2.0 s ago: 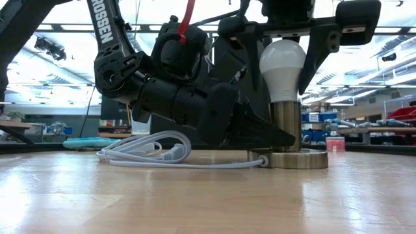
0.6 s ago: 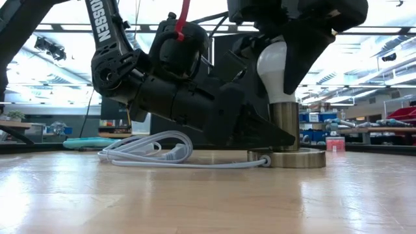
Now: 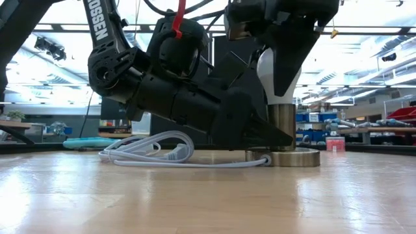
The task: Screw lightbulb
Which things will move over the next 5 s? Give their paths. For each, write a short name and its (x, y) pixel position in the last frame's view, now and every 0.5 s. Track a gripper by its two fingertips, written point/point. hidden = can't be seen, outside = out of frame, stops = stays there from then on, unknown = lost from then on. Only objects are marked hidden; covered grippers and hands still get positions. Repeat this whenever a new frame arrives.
robot's right gripper: (281, 93)/(269, 104) (271, 96)/(272, 106) (265, 101)/(277, 108) (258, 103)/(278, 109) (258, 100)/(272, 109) (267, 96)/(272, 109) (276, 98)/(267, 107) (283, 87)/(269, 97) (299, 91)/(265, 93) (296, 93)/(252, 90) (304, 92)/(250, 86)

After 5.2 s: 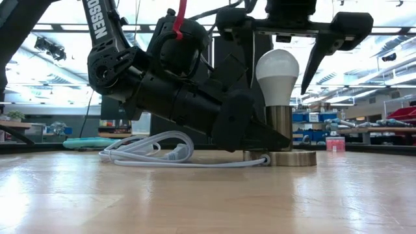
robot's right gripper: (303, 93)/(251, 86) (300, 93)/(253, 85) (296, 95)/(254, 86) (300, 95)/(258, 87) (298, 94)/(254, 86) (298, 99)/(259, 93) (298, 100)/(261, 94) (298, 98)/(258, 94) (299, 96)/(258, 94) (292, 95)/(253, 95) (276, 92)/(247, 97)

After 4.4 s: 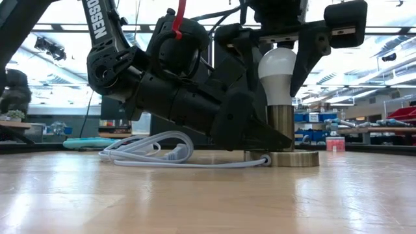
robot's right gripper: (294, 95)/(255, 94) (280, 93)/(249, 96) (267, 94)/(252, 100) (257, 94)/(261, 103) (251, 96)/(271, 105) (251, 94)/(281, 104) (248, 95)/(280, 104) (248, 94)/(282, 104) (252, 83)/(280, 97) (257, 79)/(266, 95) (271, 81)/(257, 93)

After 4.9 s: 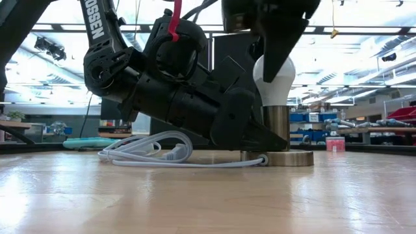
robot's right gripper: (268, 80)/(259, 94) (283, 82)/(249, 90) (285, 88)/(242, 86) (287, 91)/(240, 85) (287, 91)/(240, 85) (287, 91)/(240, 85) (290, 98)/(249, 94) (289, 99)/(247, 96) (287, 99)/(250, 96) (287, 97)/(250, 97) (284, 96)/(254, 98)

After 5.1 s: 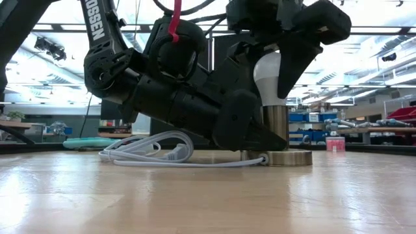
robot's right gripper: (282, 95)/(255, 99) (269, 92)/(259, 100) (255, 91)/(266, 102) (245, 93)/(270, 104) (244, 95)/(276, 104) (244, 97)/(277, 105) (244, 96)/(281, 105) (249, 96)/(286, 105) (253, 94)/(288, 104) (259, 92)/(290, 103) (264, 93)/(282, 103)

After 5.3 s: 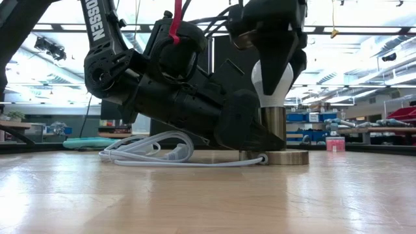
robot's right gripper: (269, 93)/(278, 103) (280, 94)/(270, 102) (289, 96)/(262, 101) (289, 100)/(252, 99) (287, 102)/(248, 98) (291, 99)/(245, 95) (288, 97)/(242, 94) (290, 101)/(244, 99) (288, 107)/(246, 104) (288, 107)/(246, 104) (283, 107)/(250, 105)

